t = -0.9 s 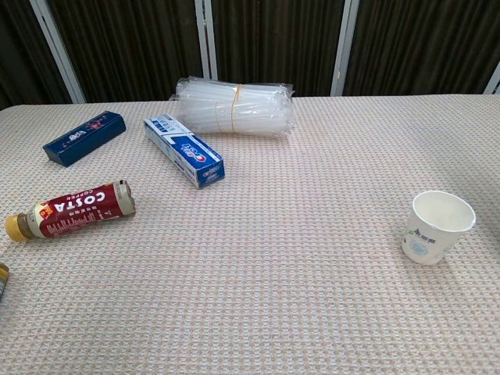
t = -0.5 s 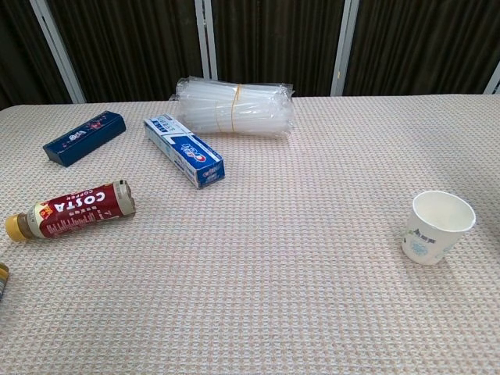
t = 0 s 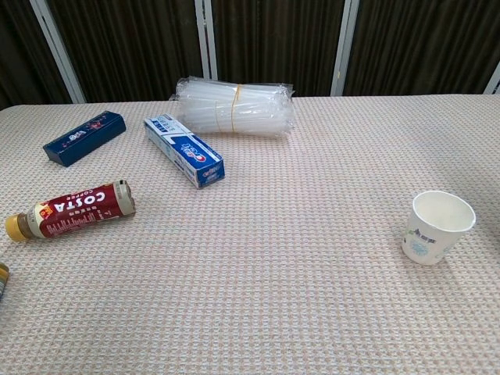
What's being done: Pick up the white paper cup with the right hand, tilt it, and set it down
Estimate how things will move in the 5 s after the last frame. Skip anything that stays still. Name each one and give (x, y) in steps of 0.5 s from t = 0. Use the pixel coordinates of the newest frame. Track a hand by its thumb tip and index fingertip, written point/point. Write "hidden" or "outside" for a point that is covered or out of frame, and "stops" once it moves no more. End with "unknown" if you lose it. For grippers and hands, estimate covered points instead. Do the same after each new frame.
white paper cup: (437, 227) (437, 227) (437, 227) (437, 227) (437, 227) (406, 209) (397, 205) (430, 202) (440, 202) (443, 206) (444, 206)
right robot hand: outside (498, 191)/(465, 116) (478, 226)/(433, 148) (457, 246)/(415, 180) (441, 246)/(416, 200) (411, 223)/(395, 179) (402, 213)/(394, 174) (438, 210)/(423, 170) (443, 216)/(420, 166) (426, 223)/(407, 180) (427, 227)/(413, 191)

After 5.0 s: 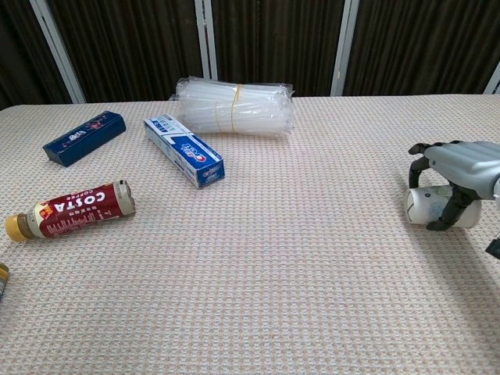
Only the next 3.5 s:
white paper cup: (444, 206) (426, 186) (403, 153) (392, 175) (399, 190) (412, 197) (419, 199) (420, 199)
right robot hand: (427, 227)/(413, 191) (403, 201)/(400, 165) (379, 157)/(397, 121) (367, 177)/(388, 142) (376, 191)/(395, 158) (396, 197)/(412, 158) (427, 190)/(446, 130) (498, 184)/(495, 126)

